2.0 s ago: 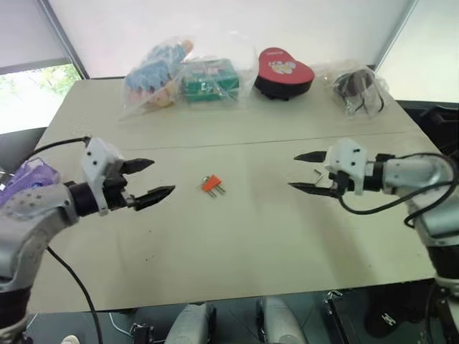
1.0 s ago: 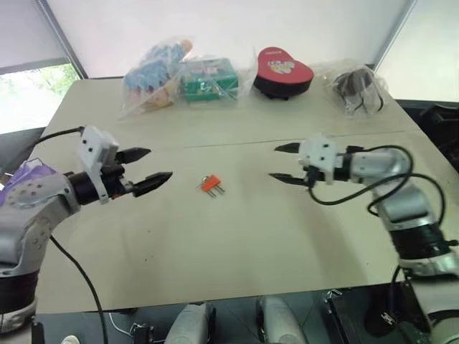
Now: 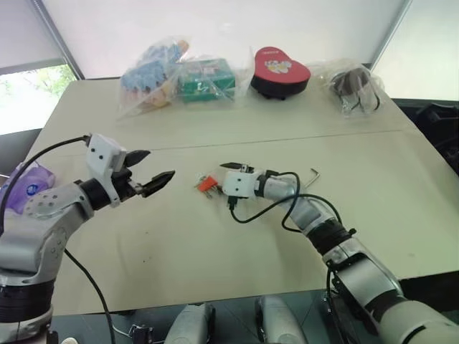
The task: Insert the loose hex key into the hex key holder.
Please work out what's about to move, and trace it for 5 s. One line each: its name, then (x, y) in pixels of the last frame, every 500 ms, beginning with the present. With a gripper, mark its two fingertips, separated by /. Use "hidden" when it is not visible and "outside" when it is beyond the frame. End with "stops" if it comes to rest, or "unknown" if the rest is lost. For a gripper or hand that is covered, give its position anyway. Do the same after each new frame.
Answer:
orange hex key holder: (207, 185) (200, 188) (202, 185) (208, 176) (213, 167) (211, 140) (208, 138) (211, 144) (210, 142) (209, 142) (218, 141)
left gripper: (151, 152)/(176, 171) (152, 154)/(177, 173) (154, 154)/(179, 173) (157, 151)/(182, 170) (161, 148)/(185, 166) (190, 134)/(211, 151) (206, 130)/(220, 146) (210, 135)/(219, 143) (210, 134)/(218, 140) (209, 135)/(217, 140) (218, 135)/(225, 140)
right gripper: (219, 165)/(214, 186) (206, 175)/(201, 197) (209, 173)/(205, 193) (214, 167)/(211, 183) (220, 161)/(218, 173) (219, 132)/(220, 147) (216, 129)/(220, 146) (218, 133)/(220, 149) (240, 112)/(234, 147) (300, 126)/(285, 155) (318, 132)/(307, 162)

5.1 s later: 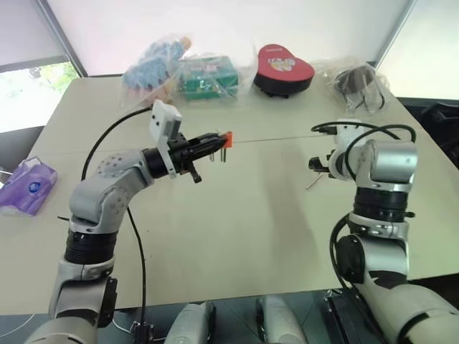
orange hex key holder: (220, 140) (224, 140) (226, 140) (225, 140) (227, 140) (228, 137) (227, 133) (224, 136) (224, 135) (225, 134) (230, 128)
silver hex key: (313, 178) (313, 178) (313, 178) hidden (288, 135) (290, 158) (294, 190) (299, 199) (300, 198) (295, 173) (266, 81)
left gripper: (220, 135)/(227, 140) (224, 134)/(231, 140) (226, 134)/(233, 140) (225, 134)/(233, 139) (227, 133)/(235, 139) (228, 130)/(236, 135) (227, 127)/(235, 132) (224, 130)/(232, 135) (224, 129)/(232, 135) (224, 127)/(232, 133) (230, 122)/(237, 127)
right gripper: (319, 133)/(310, 163) (321, 143)/(309, 167) (320, 158)/(305, 173) (317, 169)/(308, 177) (300, 154)/(296, 157) (295, 162)/(291, 165) (302, 189)/(297, 194) (302, 188)/(296, 204) (298, 185)/(292, 197) (291, 161)/(287, 164) (273, 56)/(268, 59)

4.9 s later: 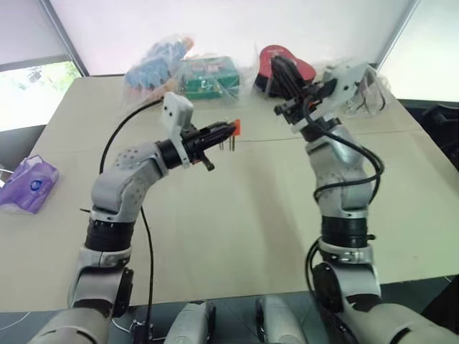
orange hex key holder: (229, 130) (236, 123) (235, 125) (236, 124) (236, 125) (235, 125) (235, 125) (237, 126) (240, 127) (250, 149) (259, 175)
silver hex key: (270, 80) (250, 85) (250, 100) (248, 98) (246, 99) (246, 100) (245, 102) (247, 115) (248, 128) (259, 151) (267, 176)
left gripper: (229, 123)/(236, 128) (235, 116)/(242, 120) (234, 118)/(242, 123) (236, 117)/(244, 122) (235, 118)/(243, 123) (234, 118)/(242, 123) (233, 118)/(241, 123) (235, 119)/(243, 124) (238, 120)/(246, 124) (244, 136)/(255, 143) (245, 153)/(259, 167)
right gripper: (277, 56)/(272, 59) (257, 59)/(252, 62) (257, 73)/(251, 77) (254, 71)/(249, 74) (254, 72)/(248, 75) (254, 73)/(248, 76) (251, 75)/(245, 79) (267, 104)/(254, 111) (283, 133)/(264, 143) (303, 148)/(284, 161) (312, 150)/(292, 165)

